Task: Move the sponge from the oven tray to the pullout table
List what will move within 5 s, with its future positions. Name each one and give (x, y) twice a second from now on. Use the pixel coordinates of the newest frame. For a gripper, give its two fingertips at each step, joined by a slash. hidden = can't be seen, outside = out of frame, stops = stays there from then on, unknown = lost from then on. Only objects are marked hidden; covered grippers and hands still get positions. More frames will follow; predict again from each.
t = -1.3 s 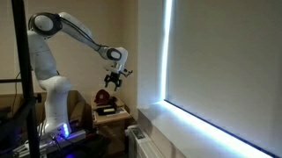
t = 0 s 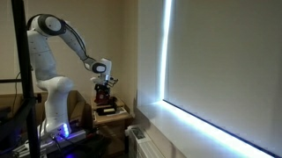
gripper: (106, 98)/(98, 95) (103, 94)/(95, 92) (102, 98)/(95, 96) (103, 99)/(98, 95) (103, 100)/(100, 96) (109, 103)/(108, 98) (110, 105)/(109, 101) (109, 110)/(109, 106) (109, 112)/(108, 108) stops

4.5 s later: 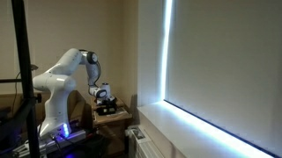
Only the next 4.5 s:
yellow sponge: (109, 111) (109, 110) (110, 108) (111, 105) (113, 103) (114, 108) (110, 113) (109, 114) stops
gripper: (109, 113)/(108, 110) (110, 112)/(109, 110) (110, 109)/(110, 109) (111, 105)/(111, 104) (114, 103)/(114, 103) (115, 108)/(115, 108) (109, 113)/(110, 112) (109, 115)/(109, 115) (109, 116)/(109, 114) (109, 111)/(107, 108)

